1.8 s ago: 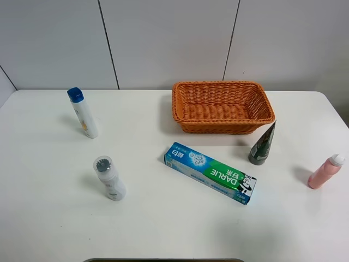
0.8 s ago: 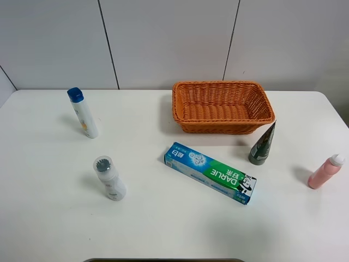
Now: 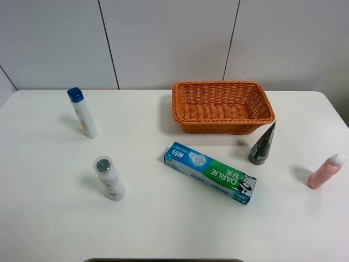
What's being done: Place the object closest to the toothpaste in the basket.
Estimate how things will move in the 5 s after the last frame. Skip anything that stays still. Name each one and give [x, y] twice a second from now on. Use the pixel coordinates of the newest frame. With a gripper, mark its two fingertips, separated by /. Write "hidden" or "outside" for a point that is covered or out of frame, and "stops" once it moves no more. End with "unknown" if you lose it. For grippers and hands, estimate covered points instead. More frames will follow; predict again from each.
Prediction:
black cosmetic tube: [262, 146] [262, 146] [262, 146] [262, 146] [262, 146] [262, 146] [262, 146] [263, 146] [264, 145] [267, 146] [275, 131]
black robot gripper: outside [296, 90]/[346, 113] [282, 100]/[328, 124] [262, 115]/[303, 136] [253, 127]/[292, 145] [249, 138]/[287, 154] [248, 143]/[283, 158] [251, 145]/[279, 156] [257, 146]/[273, 153] [261, 148]/[272, 153] [269, 133]/[281, 138]

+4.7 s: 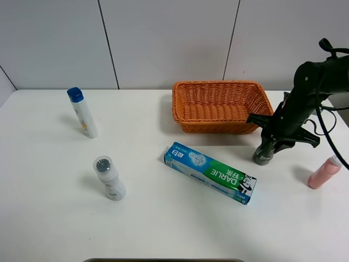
black cosmetic tube: [268, 147] [279, 123] [286, 92] [265, 86] [244, 80] [234, 86] [231, 99] [230, 105] [230, 107] [231, 109] [237, 111]
black robot gripper: [262, 149]/[273, 153] [274, 123]/[286, 129] [280, 92]/[292, 97] [259, 86]/[270, 90] [238, 80]/[249, 83] [228, 86]/[238, 88] [224, 100]/[235, 102] [222, 106]/[235, 107] [215, 108]/[240, 106] [212, 106]/[245, 103] [217, 87]/[252, 83]

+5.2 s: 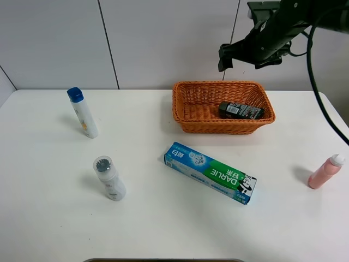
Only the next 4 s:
black robot gripper: [220, 71]/[256, 69] [245, 29]/[291, 26] outside outside outside outside outside outside outside

